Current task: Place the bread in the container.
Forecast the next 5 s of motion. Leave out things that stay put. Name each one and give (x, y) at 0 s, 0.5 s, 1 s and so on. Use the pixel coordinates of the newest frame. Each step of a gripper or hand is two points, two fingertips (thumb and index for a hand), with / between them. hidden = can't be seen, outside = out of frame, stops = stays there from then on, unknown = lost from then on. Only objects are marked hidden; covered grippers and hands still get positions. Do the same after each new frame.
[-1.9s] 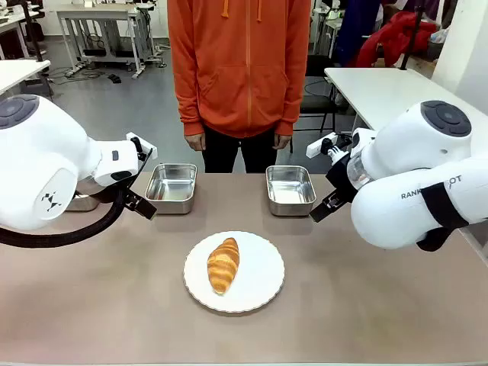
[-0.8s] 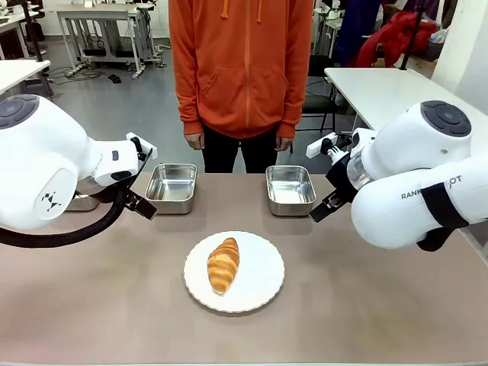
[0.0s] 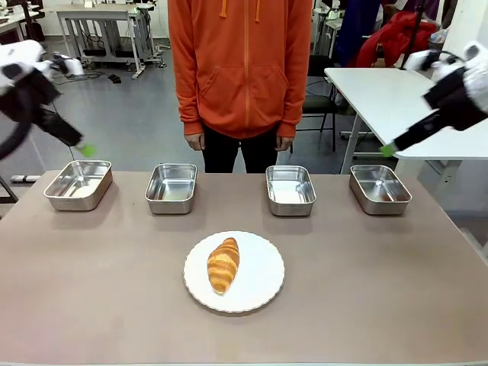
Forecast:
robot's left gripper: (95, 159)/(79, 148) (45, 164)/(45, 150) (54, 162)/(52, 149) (17, 129)/(16, 120) (10, 117)/(8, 108) stops
robot's right gripper: (408, 141)/(386, 153) (435, 142)/(422, 152) (434, 142)/(419, 154) (469, 121)/(460, 130) (481, 115)/(474, 120) (484, 113)/(479, 117) stops

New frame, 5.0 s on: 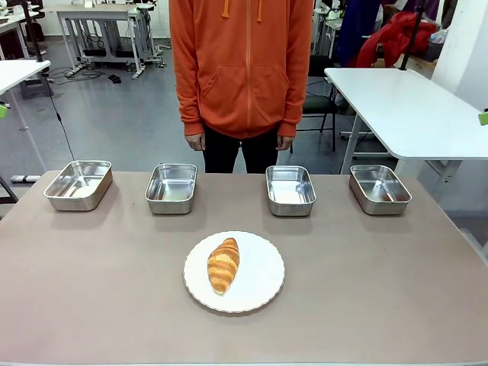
hand on the left: (204, 149)/(200, 150) (204, 149)/(200, 150) (210, 148)/(207, 149) (224, 148)/(221, 150) (234, 148)/(230, 150) (223, 147)/(219, 150) (207, 147)/(202, 149) stops
hand on the right: (278, 146)/(277, 149) (302, 151)/(307, 155) (352, 152)/(370, 156) (354, 156)/(371, 161) (355, 159)/(371, 165) (354, 159)/(371, 165) (353, 158)/(371, 165) outside outside outside outside
robot's right gripper: (486, 115)/(481, 118) (486, 115)/(481, 118) (486, 115)/(481, 118) (486, 115)/(481, 118) (486, 115)/(481, 118) (482, 113)/(475, 116) (411, 114)/(387, 111) (334, 163)/(297, 160) (299, 226)/(259, 224) (299, 224)/(258, 221) (288, 227)/(247, 224)

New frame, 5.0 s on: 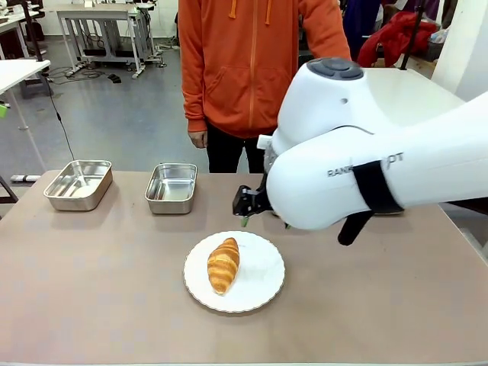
croissant: (223, 265) (223, 265) (223, 265) (222, 265) (222, 265) (221, 265) (220, 264) (236, 204) (317, 142) (375, 144) (388, 148)
robot's right gripper: (288, 227)/(247, 224) (259, 247)/(219, 241) (241, 260)/(203, 255) (238, 266)/(200, 262) (238, 270)/(207, 266) (233, 268)/(212, 266) (230, 268)/(214, 266) (244, 214)/(226, 212) (326, 137)/(307, 138) (374, 144)/(358, 144) (376, 142)/(359, 142)

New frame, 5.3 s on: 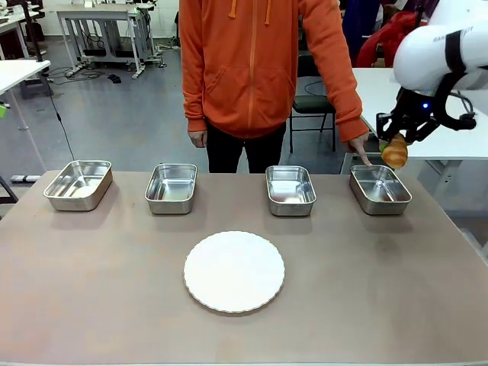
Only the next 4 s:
croissant: (395, 151) (386, 169) (385, 175) (384, 181) (374, 190) stops
hand on the right: (354, 154)/(371, 165) (354, 154)/(371, 166) (354, 154)/(370, 166) (354, 154)/(370, 166) (353, 154)/(369, 166) (352, 156)/(368, 164) (311, 148)/(320, 152) (283, 145)/(286, 146) (276, 146)/(278, 148)
robot's right gripper: (398, 153)/(383, 151) (387, 172)/(374, 171) (397, 178)/(370, 177) (397, 174)/(371, 173) (399, 174)/(370, 173) (399, 174)/(370, 173) (400, 170)/(370, 168) (396, 176)/(362, 172) (391, 192)/(355, 193)

